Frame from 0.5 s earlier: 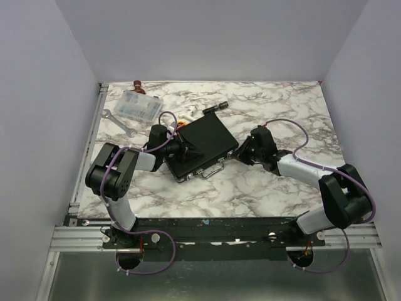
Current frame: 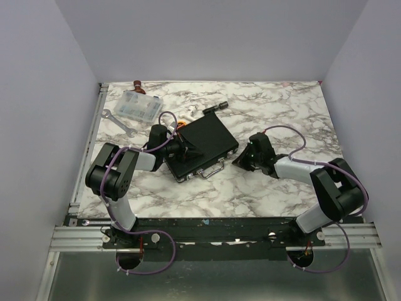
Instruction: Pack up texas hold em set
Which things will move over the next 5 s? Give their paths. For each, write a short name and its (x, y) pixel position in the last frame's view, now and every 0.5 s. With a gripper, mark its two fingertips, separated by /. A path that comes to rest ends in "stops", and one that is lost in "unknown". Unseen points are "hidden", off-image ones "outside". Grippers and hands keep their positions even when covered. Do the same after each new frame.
robot's left gripper: (203, 151)/(203, 151) (203, 151)/(203, 151) (203, 151)/(203, 151) (203, 151)/(203, 150) (203, 151)/(203, 150) (203, 151)/(203, 150) (202, 152)/(203, 149) (199, 130)/(206, 128) (201, 132)/(210, 134) (194, 123)/(206, 132) (150, 109)/(171, 122)
robot's right gripper: (233, 162)/(234, 163) (229, 163)/(232, 165) (194, 168)/(200, 170) (190, 177)/(196, 178) (192, 179)/(196, 180) (194, 183)/(198, 184) (202, 177)/(210, 178) (223, 155)/(240, 159) (223, 129)/(238, 133) (251, 130)/(270, 135) (310, 129)/(332, 138)

